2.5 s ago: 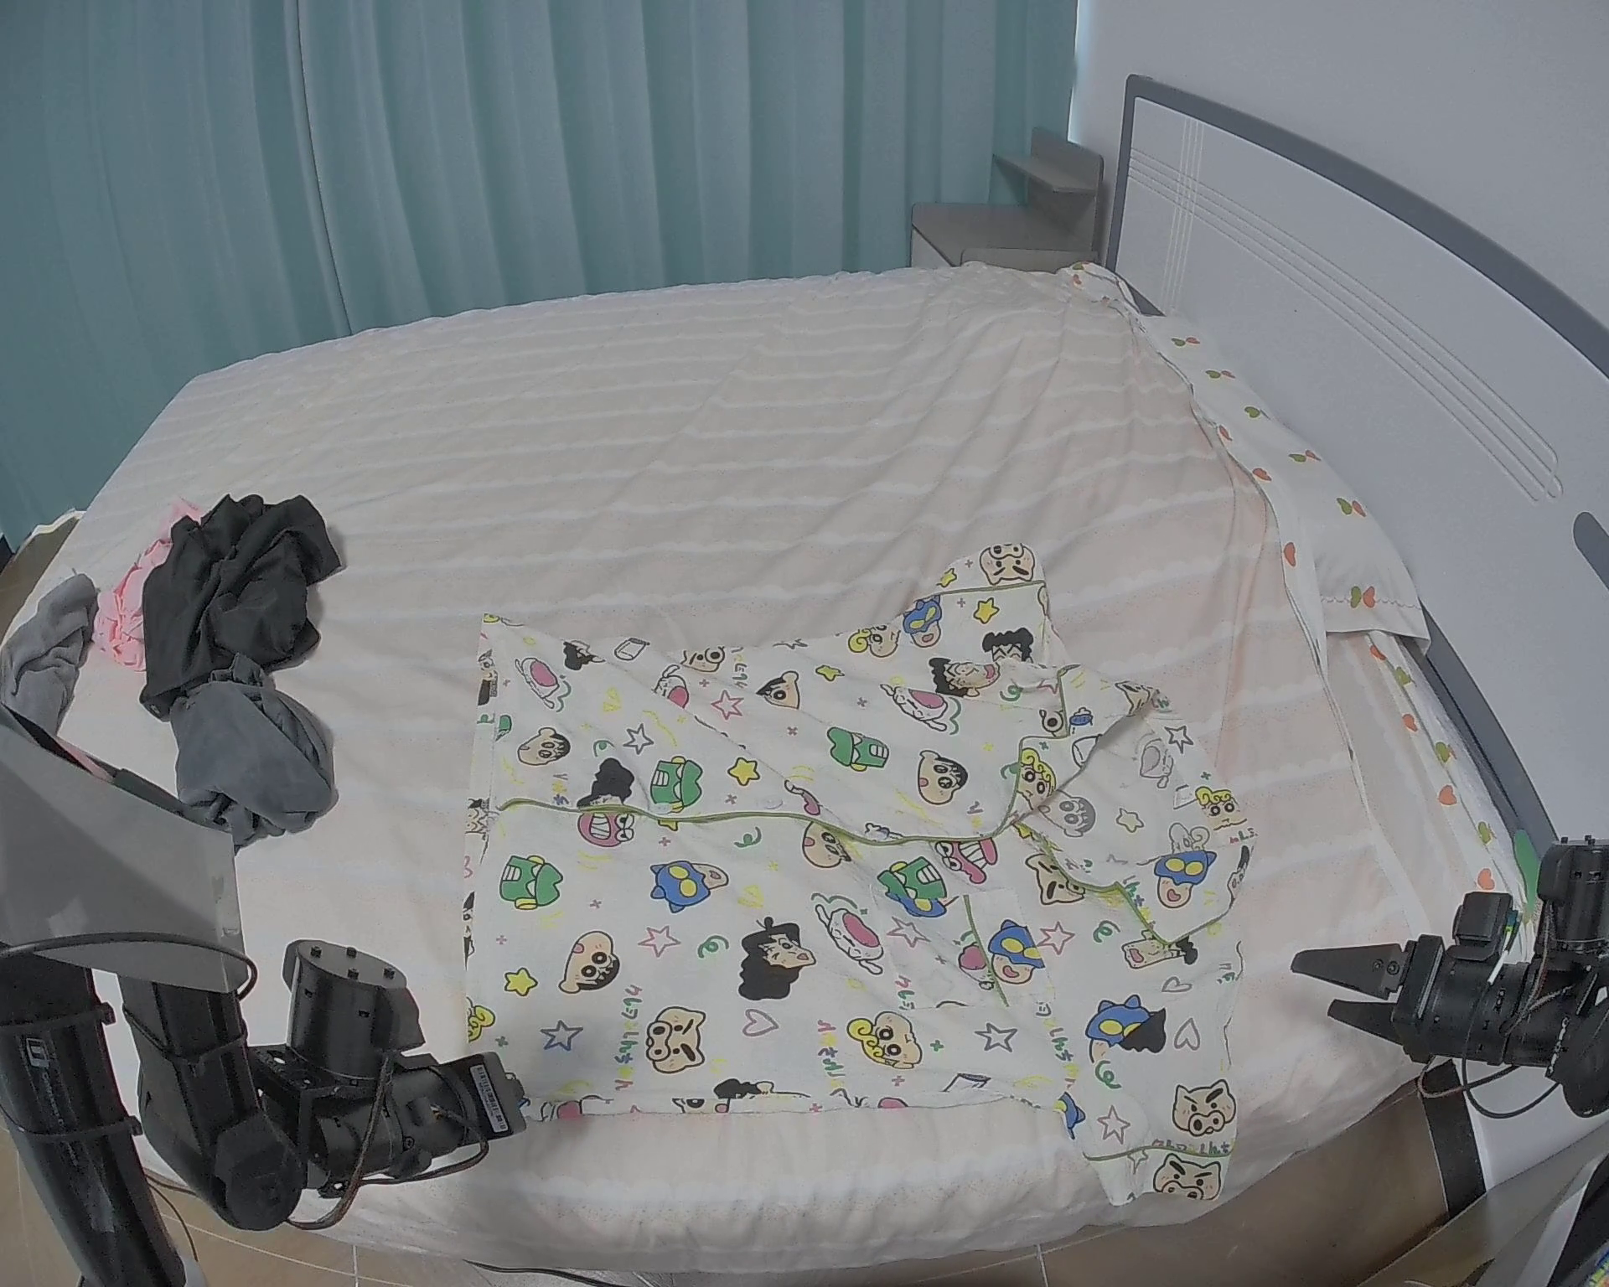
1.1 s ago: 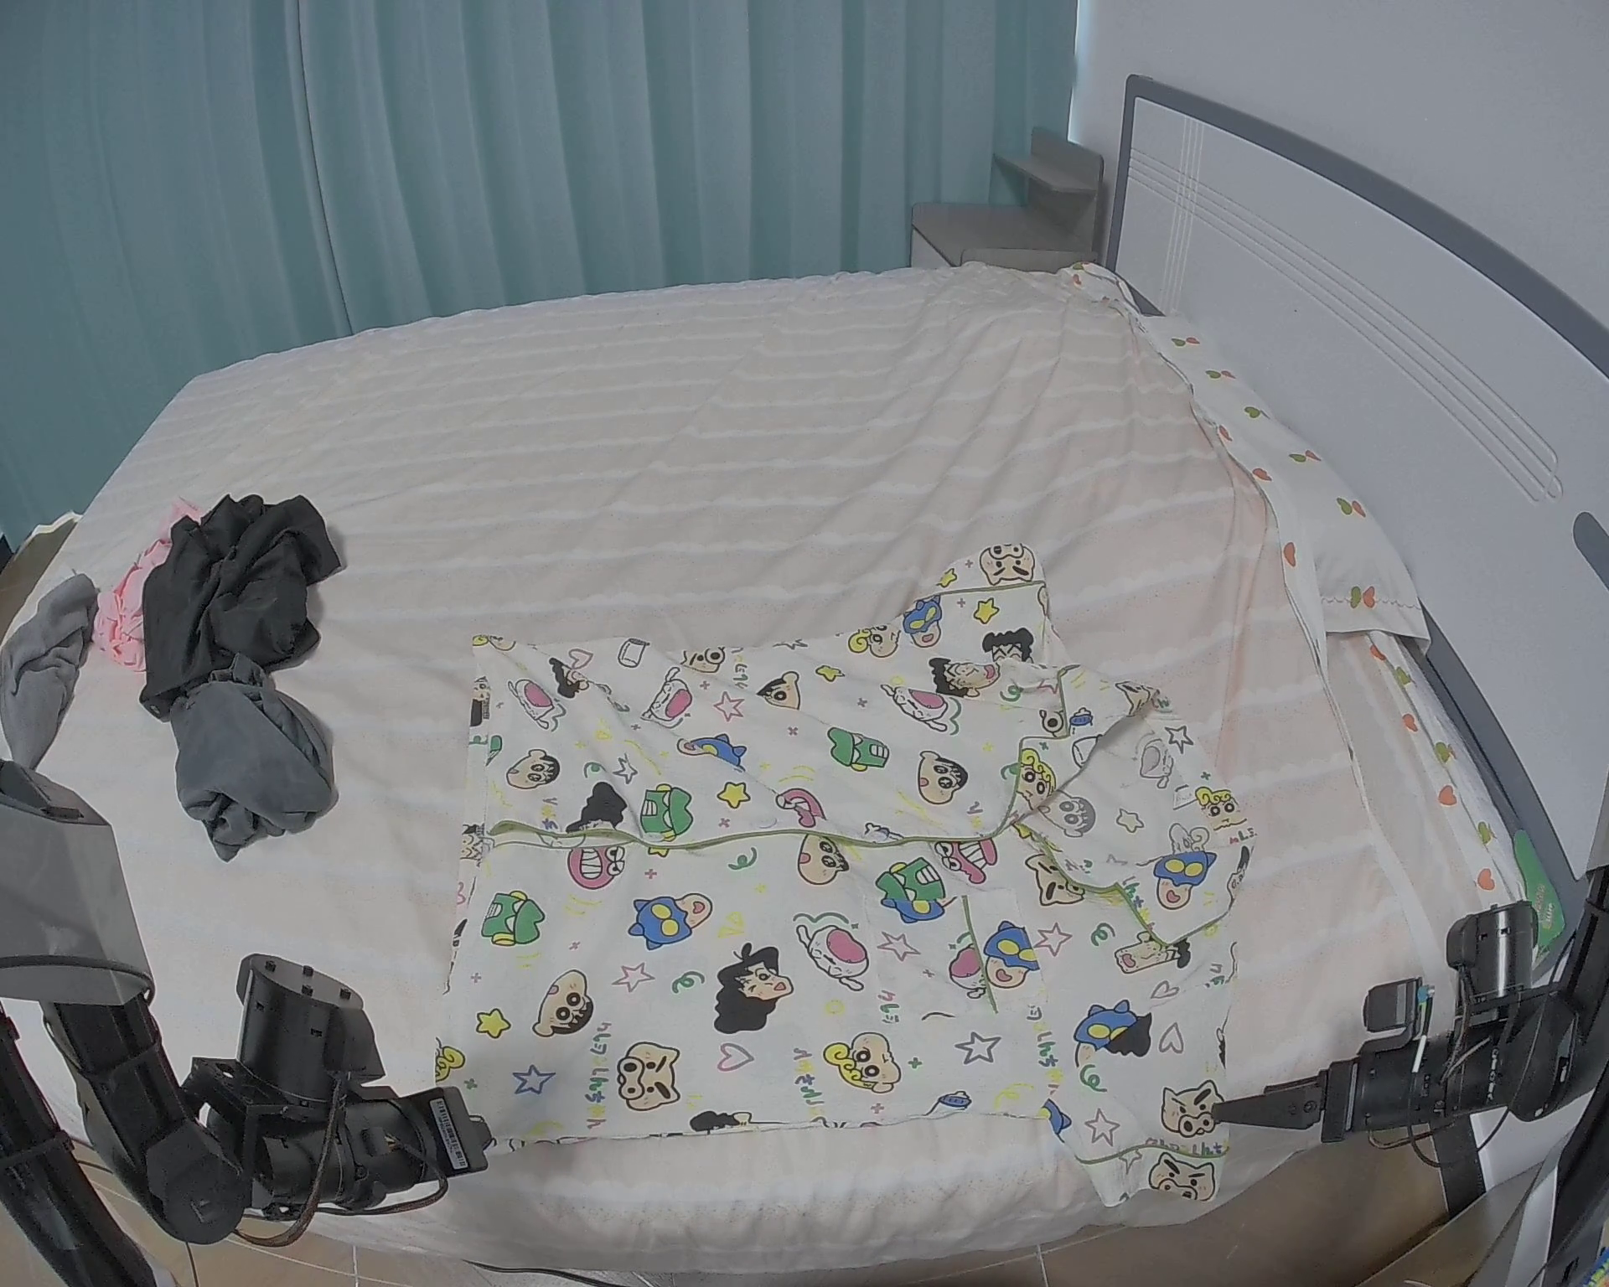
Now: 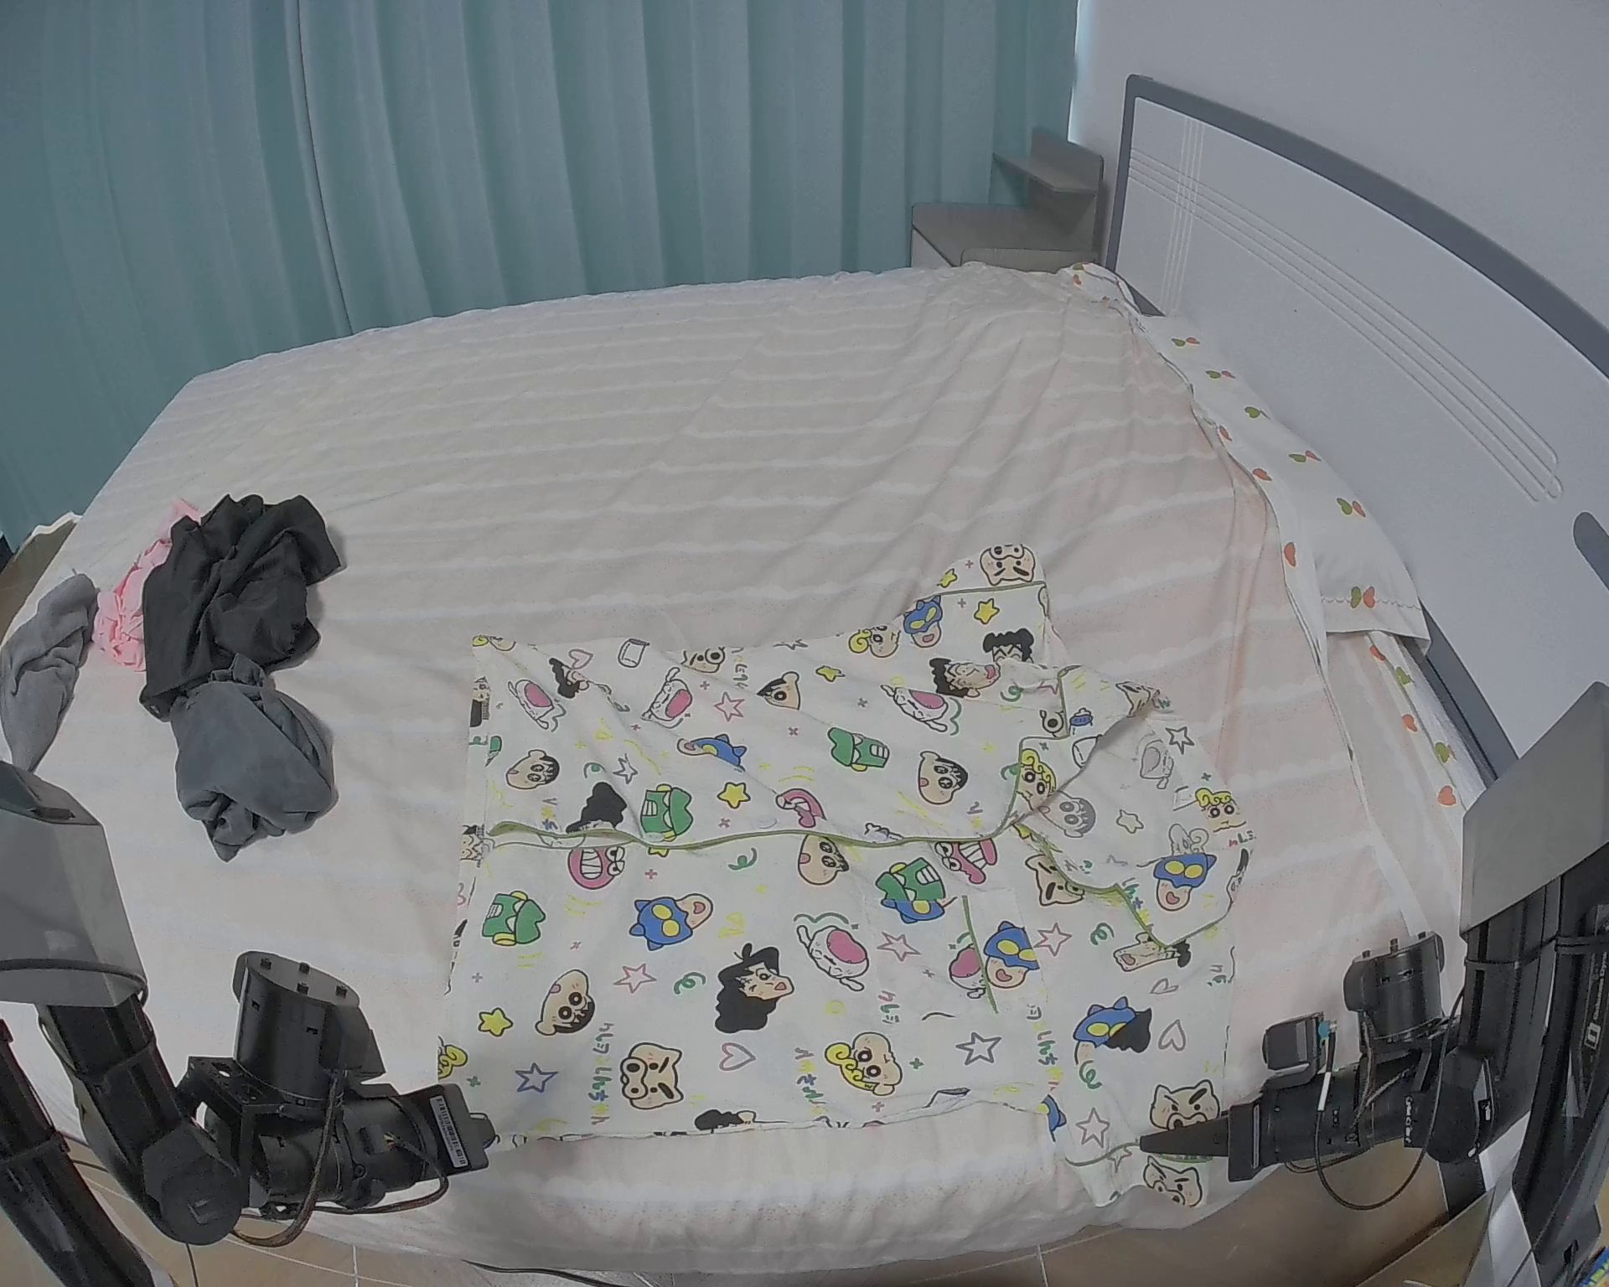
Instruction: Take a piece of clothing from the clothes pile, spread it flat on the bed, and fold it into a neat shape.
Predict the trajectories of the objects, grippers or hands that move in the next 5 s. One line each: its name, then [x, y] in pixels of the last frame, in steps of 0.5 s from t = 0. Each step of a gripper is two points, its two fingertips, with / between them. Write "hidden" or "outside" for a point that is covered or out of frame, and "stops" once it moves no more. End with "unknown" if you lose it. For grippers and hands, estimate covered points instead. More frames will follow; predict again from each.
white cartoon-print pajama shirt: [862, 892] [865, 905] [864, 933] [861, 954] [860, 945] [858, 895] [854, 872] stops
robot's left gripper: [484, 1127]/[489, 1126] [474, 1139]/[478, 1137] [455, 1183]/[460, 1182] [439, 1216]/[444, 1215] [440, 1152]/[445, 1150] [443, 1064]/[448, 1062] [438, 1012]/[443, 1010] [461, 957]/[465, 954] [479, 937]/[482, 934] [435, 947]/[509, 868] [384, 908]/[445, 817]
robot's right gripper: [1142, 1135]/[1152, 1129] [1166, 1175]/[1169, 1173] [1188, 1203]/[1191, 1201] [1204, 1235]/[1206, 1233] [1206, 1185]/[1208, 1183] [1214, 1049]/[1217, 1047] [1203, 945]/[1206, 944] [1179, 888]/[1182, 887] [1159, 860]/[1162, 859] [1155, 832]/[1202, 832] [1263, 815]/[1298, 847]

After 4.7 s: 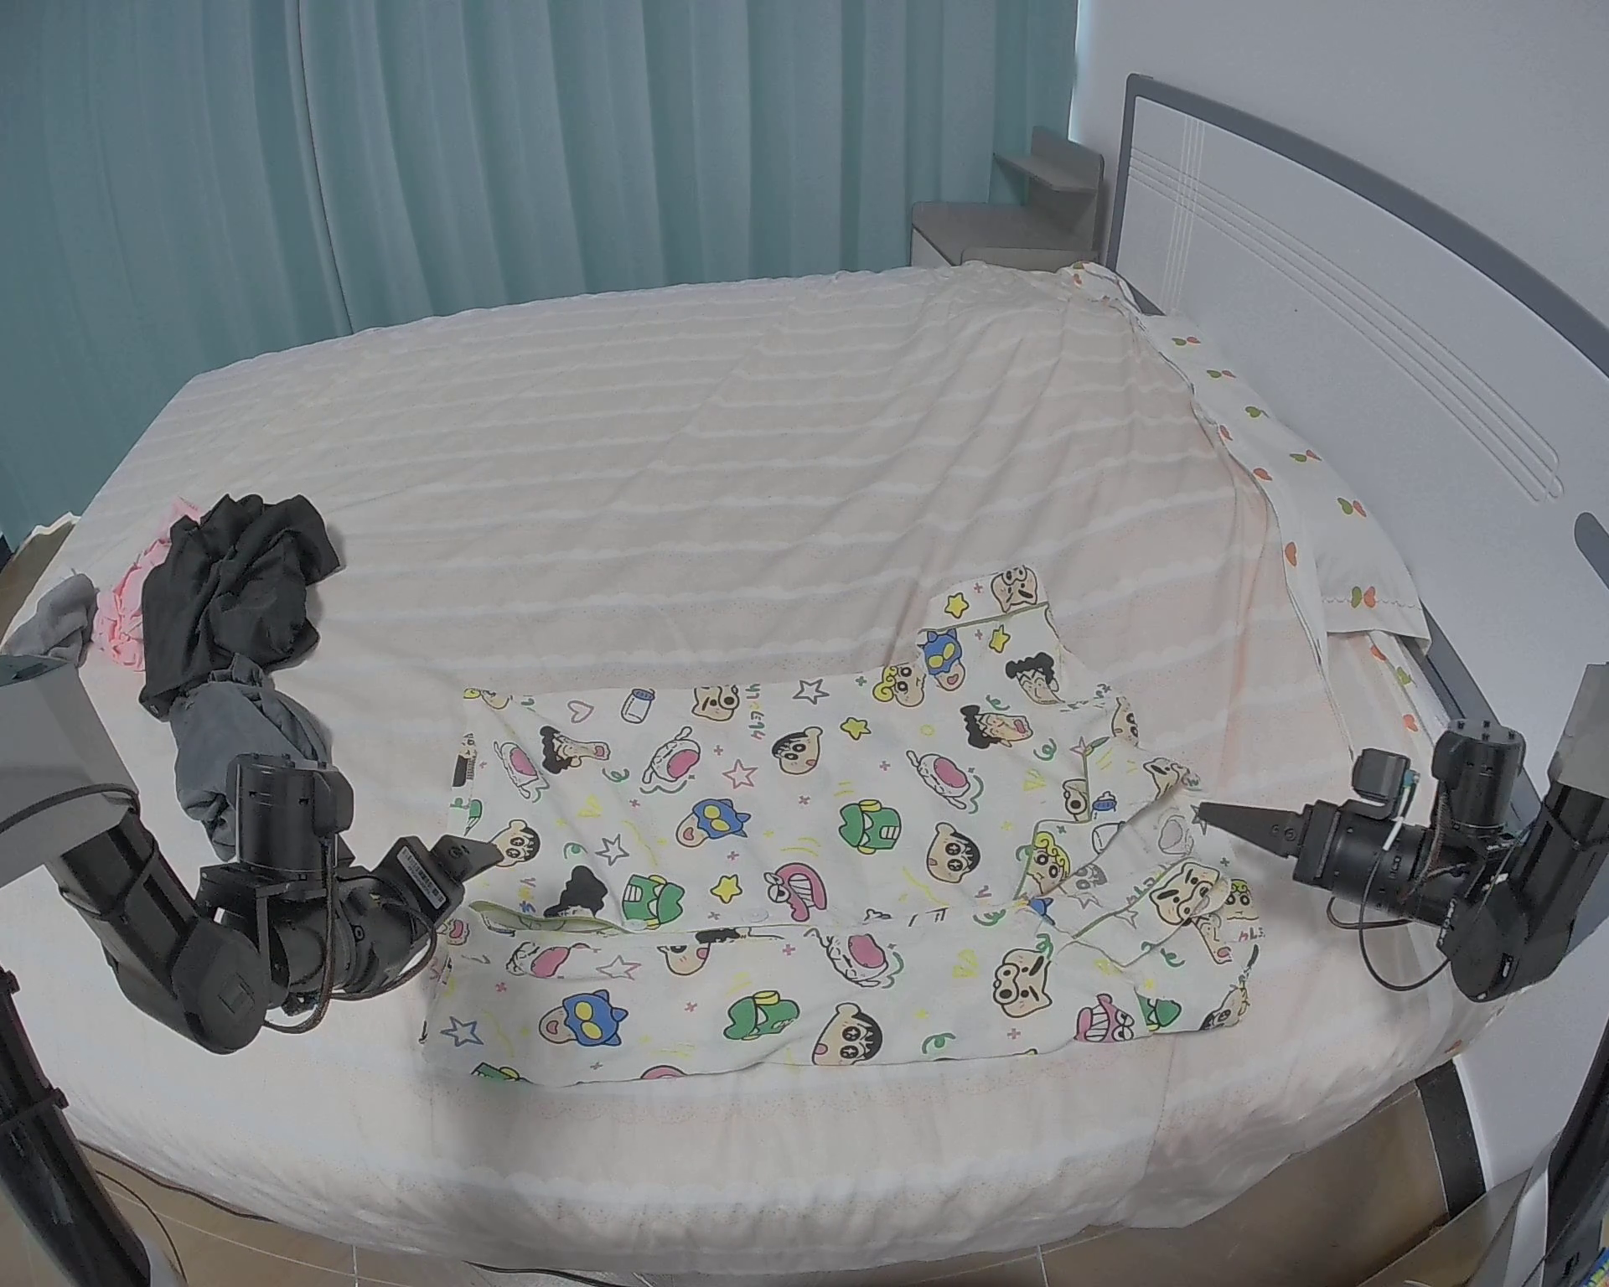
robot's left gripper: [418, 935]/[488, 852] [408, 911]/[454, 810] [408, 965]/[419, 856] [402, 982]/[411, 874] [402, 989]/[417, 890] stops
robot's right gripper: [1203, 799]/[1245, 814] [1262, 826]/[1291, 881] [1166, 865]/[1205, 946] [1110, 889]/[1158, 964] [1104, 850]/[1152, 922] [1127, 842]/[1174, 917] [1106, 838]/[1153, 912] [1096, 859]/[1146, 930] [1106, 872]/[1135, 914] [1131, 892]/[1133, 895] [1147, 872]/[1149, 875]

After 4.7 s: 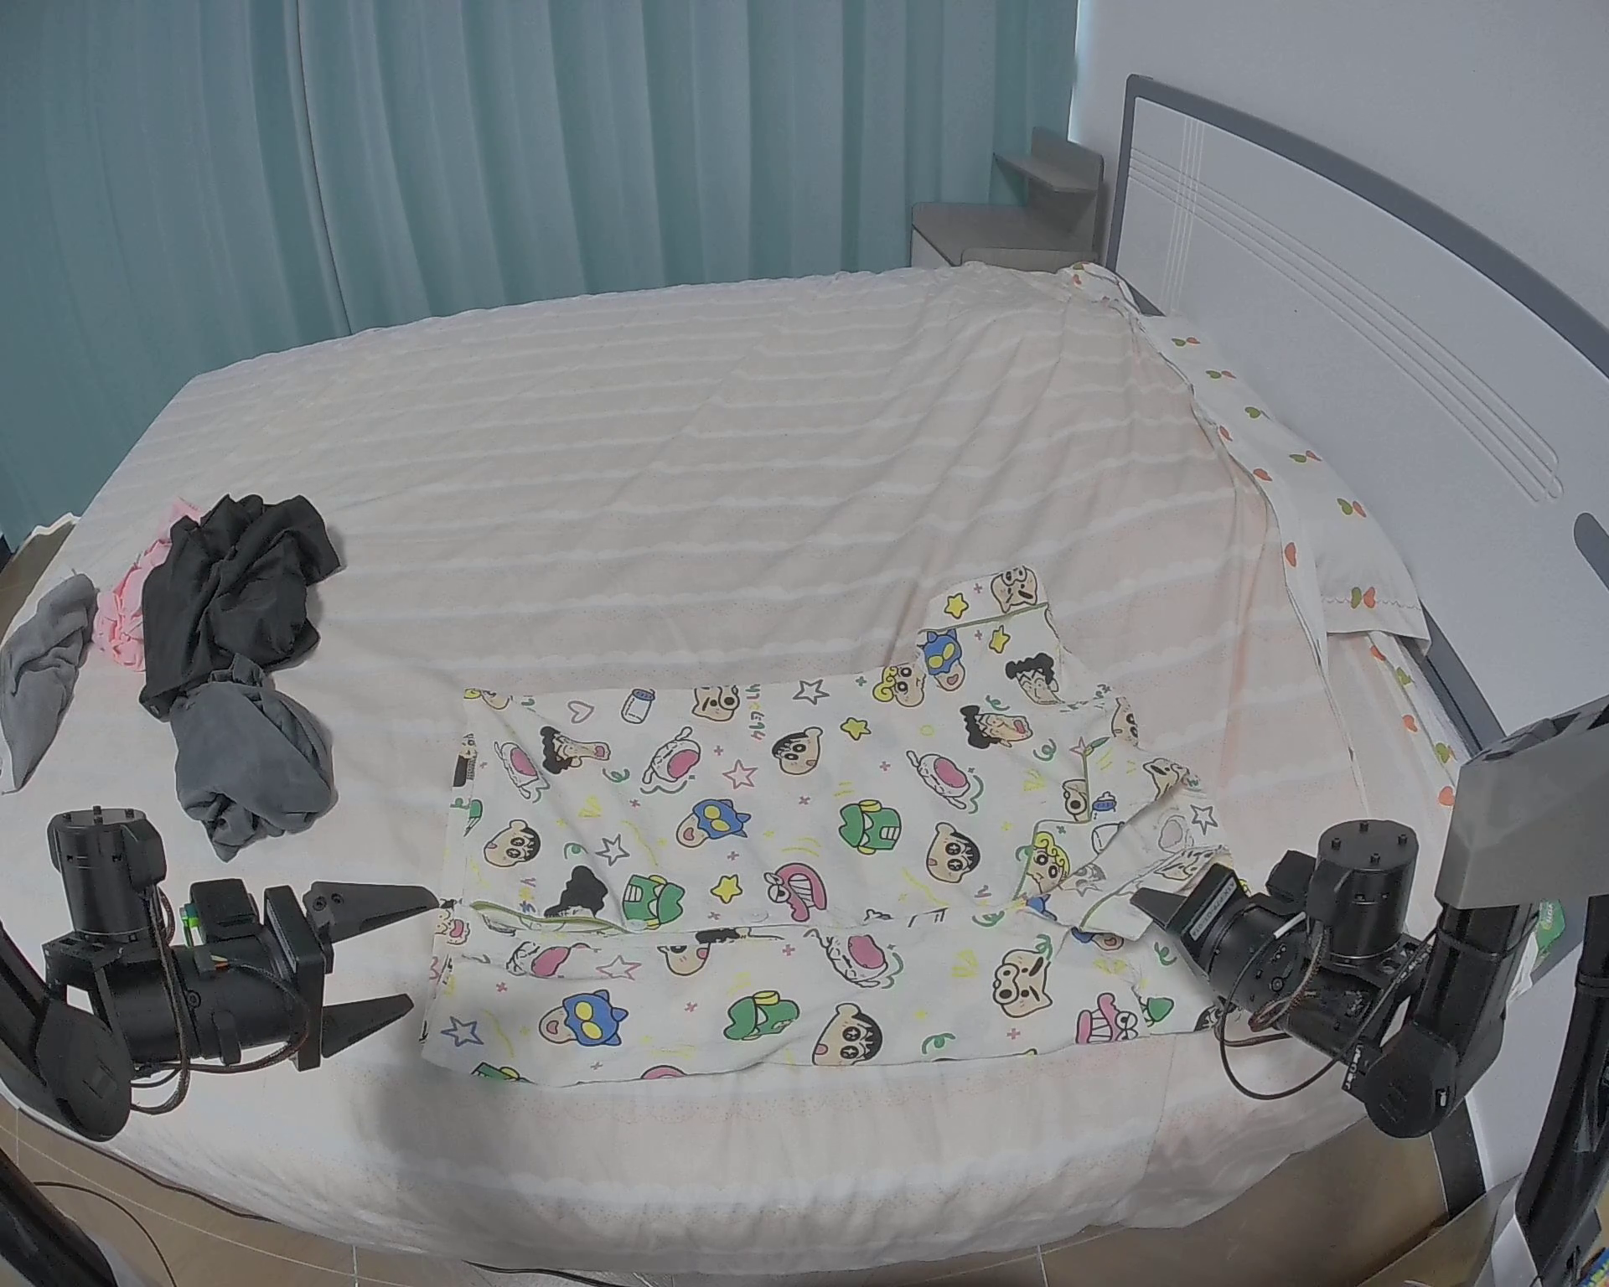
robot's right gripper: [1139, 884]/[1141, 887] [1141, 885]/[1143, 888] [1139, 914]/[1142, 916] [1128, 977]/[1131, 980] [1087, 981]/[1144, 1041] [1124, 961]/[1197, 1017] [1179, 961]/[1260, 977] [1176, 907]/[1253, 913] [1213, 924]/[1216, 924] [1225, 980]/[1228, 980] [1192, 968]/[1266, 983]

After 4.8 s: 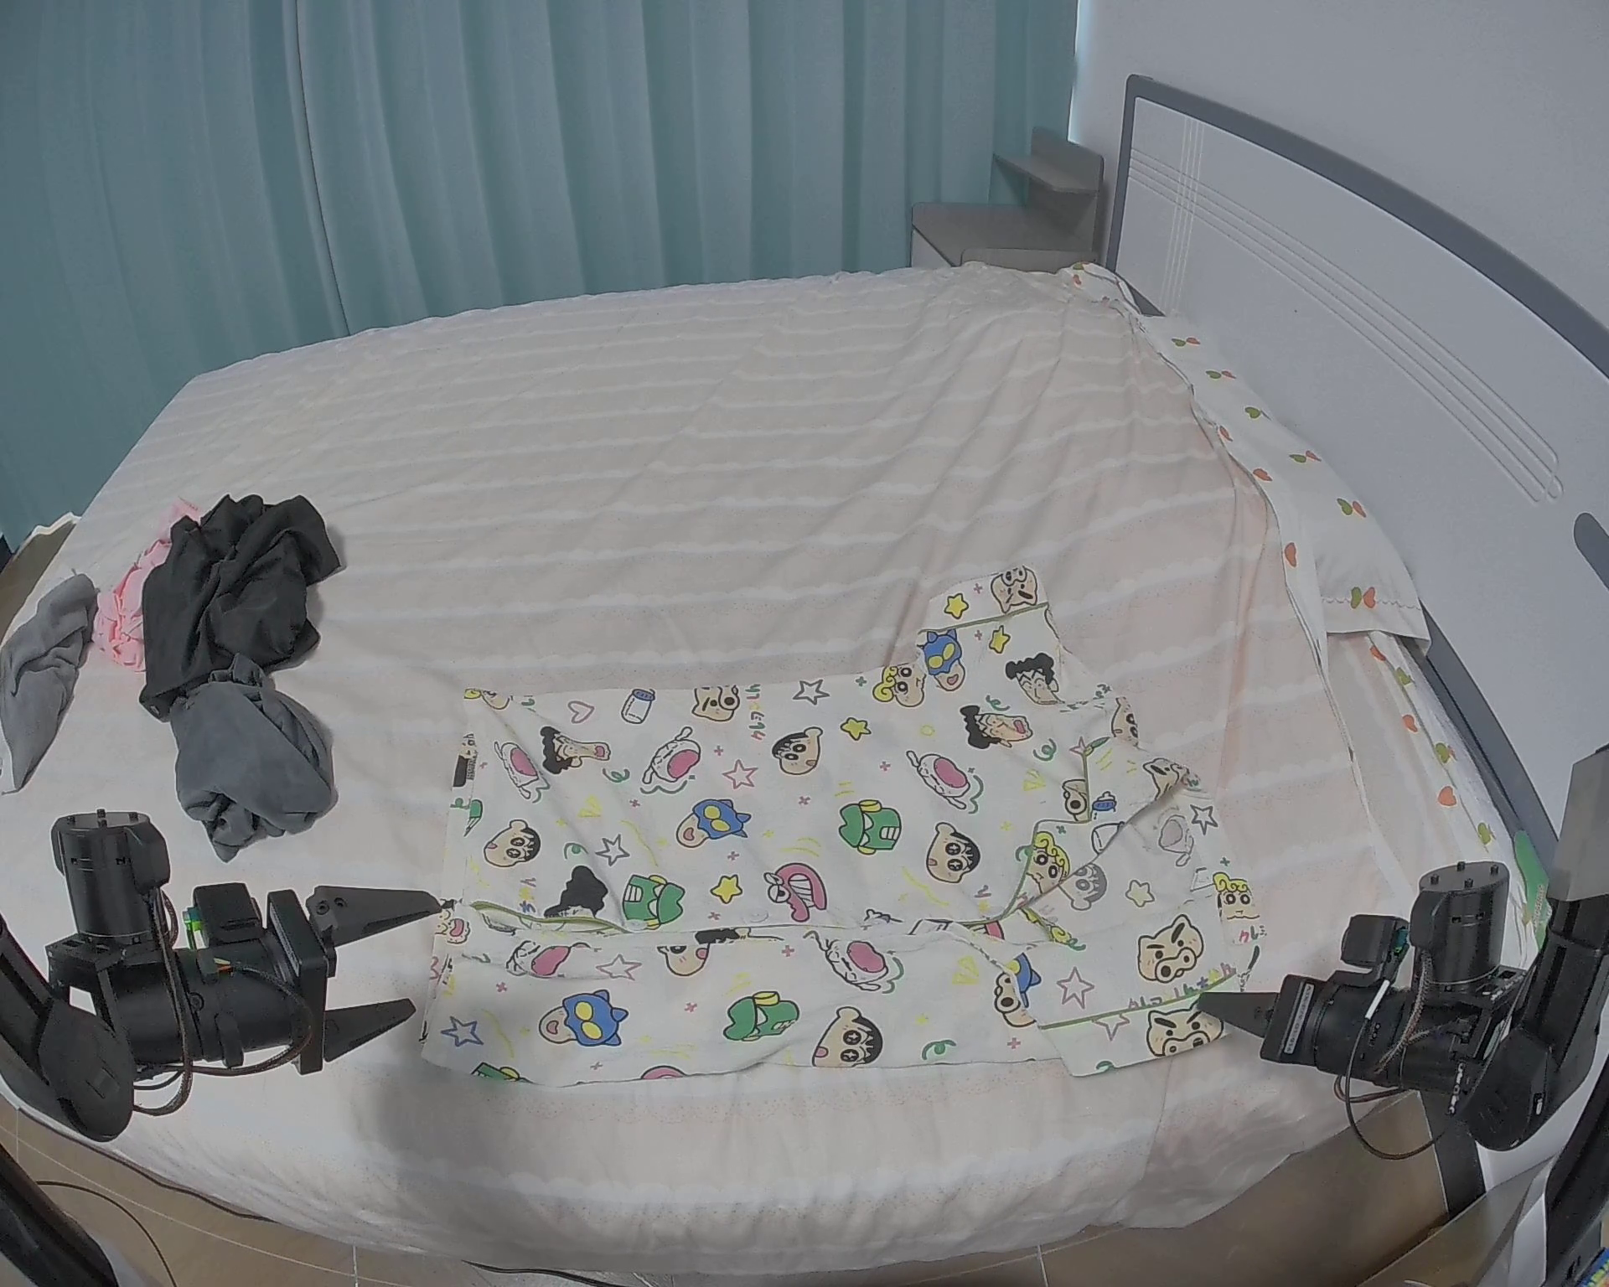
white cartoon-print pajama shirt: [852, 870] [852, 870] [852, 870] [852, 870] [852, 869] [852, 867] [847, 850] [847, 852] [851, 860] [852, 872] [854, 939]
robot's right gripper: [1204, 987]/[1244, 995] [1217, 914]/[1289, 927] [1176, 897]/[1243, 893] [1174, 924]/[1230, 915] [1206, 914]/[1209, 913] [1214, 880]/[1216, 879] [1228, 813]/[1231, 813] [1217, 829]/[1219, 829] [1196, 856]/[1261, 853] [1268, 816]/[1312, 859] [1298, 794]/[1338, 834]

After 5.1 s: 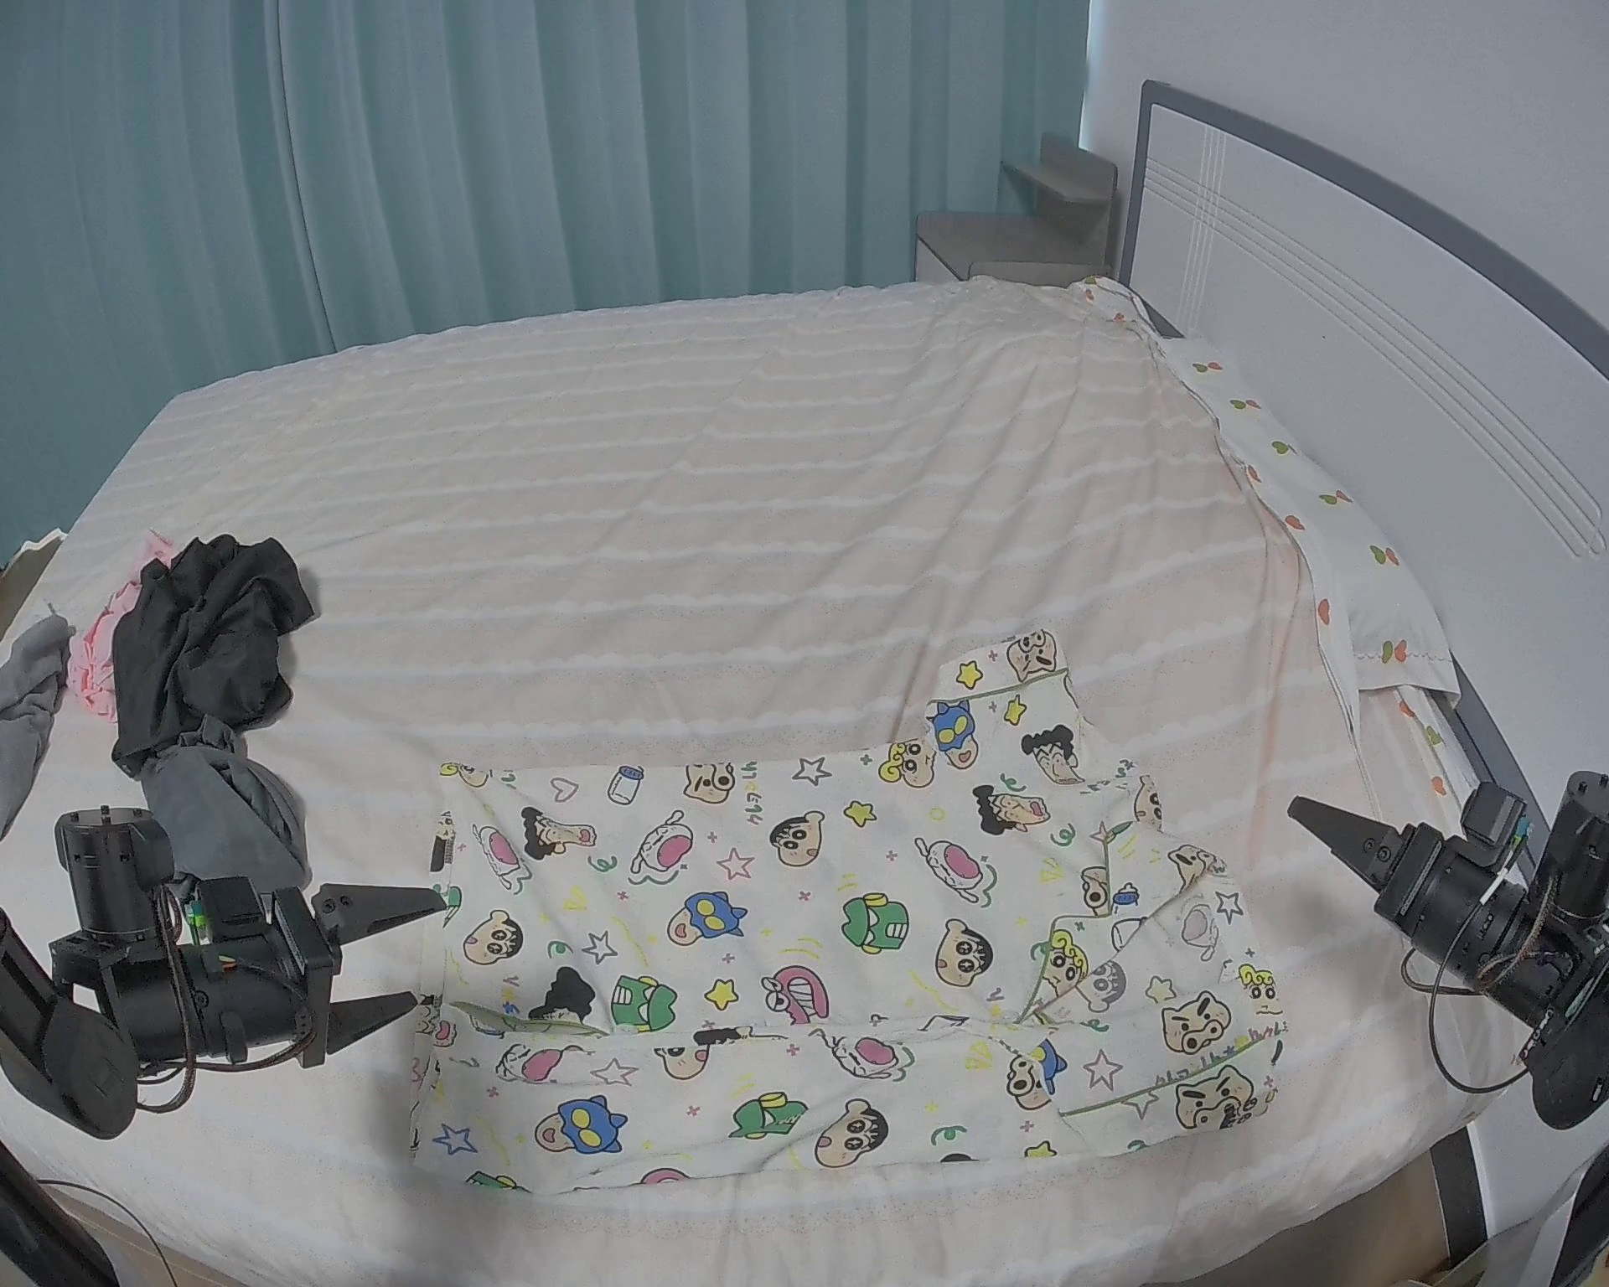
robot's left gripper: [406, 994]/[428, 900] [363, 843]/[422, 767] [404, 834]/[469, 767] [437, 832]/[500, 767] [442, 832]/[500, 775] [469, 814]/[472, 811] [453, 807]/[456, 805] [446, 801]/[449, 798] [446, 808]/[449, 805] [446, 809]/[449, 806] [443, 788]/[446, 785]
robot's right gripper: [1299, 794]/[1339, 834] [1283, 813]/[1324, 850] [1257, 842]/[1302, 877] [1247, 856]/[1296, 892] [1239, 864]/[1289, 899] [1208, 768]/[1264, 803] [1125, 691]/[1198, 712] [1036, 714]/[1115, 712] [1002, 726]/[1083, 713] [1011, 730]/[1030, 726] [1055, 697]/[1059, 697]

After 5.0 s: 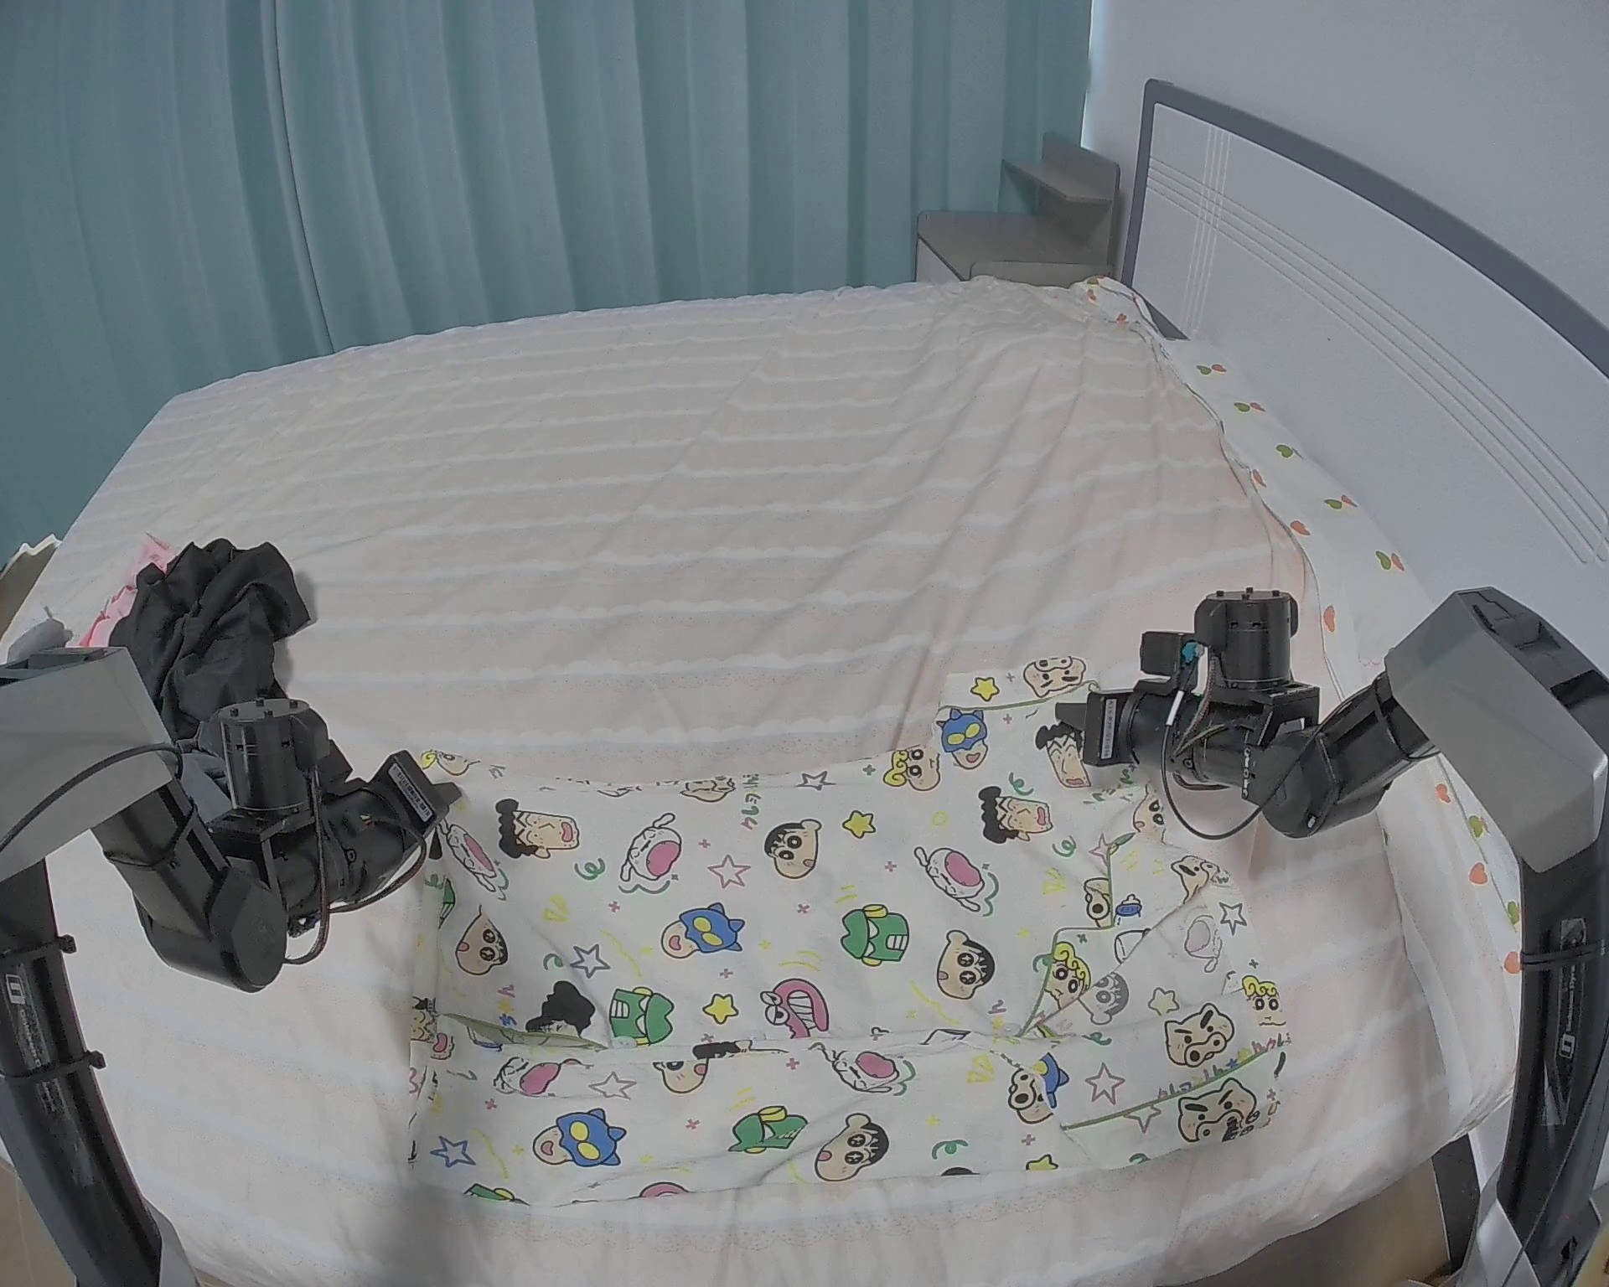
white cartoon-print pajama shirt: [852, 965] [848, 952] [843, 938] [842, 927] [842, 930] [842, 947] [841, 966] [840, 985] [842, 1000] stops
robot's left gripper: [443, 788]/[446, 785] [426, 756]/[429, 752] [419, 728]/[421, 725] [413, 711]/[416, 707] [414, 719]/[417, 716] [420, 749]/[424, 747] [426, 760]/[429, 757] [421, 806]/[424, 804] [422, 854]/[426, 853] [432, 907]/[436, 907] [440, 927]/[444, 928]
robot's right gripper: [1055, 697]/[1059, 697] [1090, 642]/[1094, 642] [1099, 618]/[1103, 618] [1113, 593]/[1117, 594] [1135, 621]/[1138, 621] [1148, 663]/[1152, 663] [1156, 725]/[1159, 725] [1166, 778]/[1169, 778] [1178, 836]/[1181, 835] [1177, 898]/[1181, 897] [1182, 943]/[1186, 941]

